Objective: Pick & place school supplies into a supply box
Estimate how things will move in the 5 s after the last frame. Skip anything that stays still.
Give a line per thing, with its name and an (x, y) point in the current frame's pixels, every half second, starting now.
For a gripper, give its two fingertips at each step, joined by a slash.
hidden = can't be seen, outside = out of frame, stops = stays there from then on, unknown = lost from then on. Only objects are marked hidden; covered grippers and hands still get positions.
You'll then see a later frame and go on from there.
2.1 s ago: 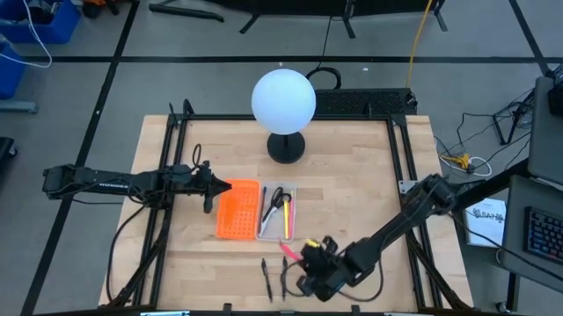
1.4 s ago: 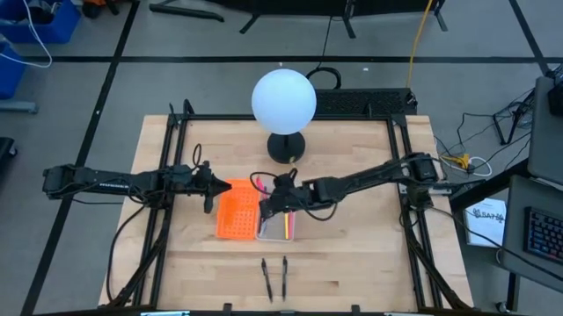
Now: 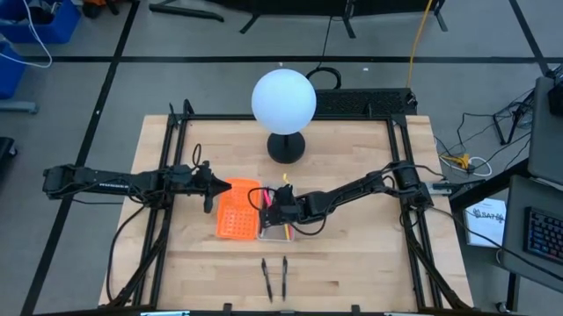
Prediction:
robot's left gripper: (232, 185)/(232, 188) (232, 185)/(232, 188) (231, 185)/(232, 187) (230, 175)/(231, 177) (231, 172)/(231, 174) (231, 176)/(232, 178) (227, 189)/(227, 189) (239, 245)/(239, 245) (277, 297)/(277, 297) (268, 294)/(268, 294) (264, 288)/(270, 288)
robot's right gripper: (268, 213)/(273, 212) (266, 207)/(272, 203) (298, 186)/(300, 182) (324, 185)/(324, 185) (344, 184)/(344, 184) (344, 190)/(344, 190) (345, 188)/(345, 188) (344, 190)/(344, 190) (344, 191)/(344, 191) (345, 188)/(345, 188) (347, 185)/(347, 185)

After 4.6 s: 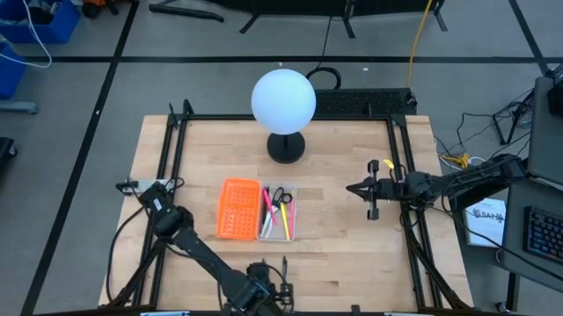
black pen: (267, 280) hidden hidden hidden hidden (274, 262) hidden hidden hidden hidden hidden
robot's left gripper: (271, 292)/(271, 292) (261, 288)/(269, 288) (262, 281)/(271, 282) (263, 284)/(273, 285) (264, 284)/(269, 285) (272, 268)/(274, 268) (266, 225)/(268, 225) (273, 207)/(274, 207) (269, 215)/(271, 216) (269, 217)/(273, 218) (274, 213)/(278, 215)

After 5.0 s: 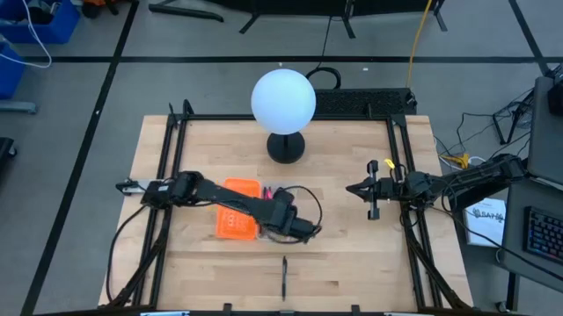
robot's left gripper: (274, 213)/(278, 215) (265, 231)/(265, 232) (246, 210)/(245, 210) (226, 203)/(226, 203) (224, 215)/(224, 215) (226, 195)/(226, 195) (227, 194)/(227, 196) (226, 194)/(227, 197) (226, 191)/(226, 193) stops
robot's right gripper: (345, 188)/(345, 188) (347, 192)/(347, 192) (345, 194)/(345, 194) (345, 194)/(345, 194) (343, 195)/(343, 195) (336, 189)/(336, 189) (295, 232)/(295, 232) (276, 290)/(276, 290) (270, 282)/(271, 282) (287, 286)/(294, 283) (283, 275)/(291, 273)

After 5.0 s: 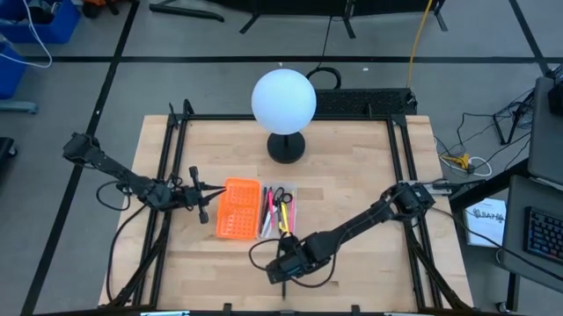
black pen: (284, 277) (284, 277) (281, 279) (299, 274) (311, 270) (311, 271) hidden (291, 257) (276, 215) stops
robot's right gripper: (283, 275)/(291, 273) (283, 273)/(290, 272) (290, 280)/(298, 279) (311, 267)/(316, 265) (322, 260)/(324, 259) (318, 261)/(319, 260) (306, 256)/(307, 255) (291, 255)/(292, 254) (272, 208)/(273, 207) (279, 207)/(281, 207) (276, 203)/(281, 203)

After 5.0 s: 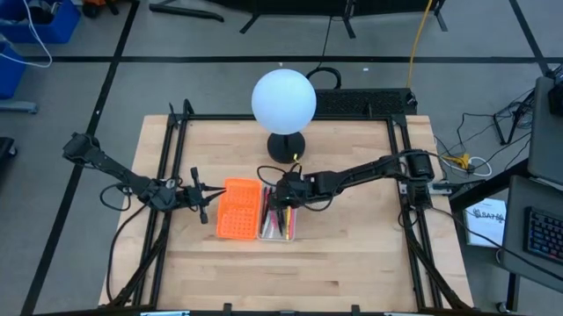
robot's left gripper: (226, 189)/(226, 191) (223, 181)/(224, 183) (226, 189)/(227, 191) (218, 181)/(218, 181) (216, 193)/(216, 193) (208, 186)/(208, 186) (220, 196)/(220, 196) (222, 202)/(222, 202) (219, 210)/(219, 210) (221, 205)/(221, 207) (221, 205)/(221, 207)
robot's right gripper: (276, 203)/(281, 203) (284, 210)/(286, 207) (299, 213)/(299, 213) (316, 187)/(316, 187) (344, 177)/(344, 177) (361, 180)/(361, 180) (357, 187)/(357, 187) (353, 191)/(353, 190) stops

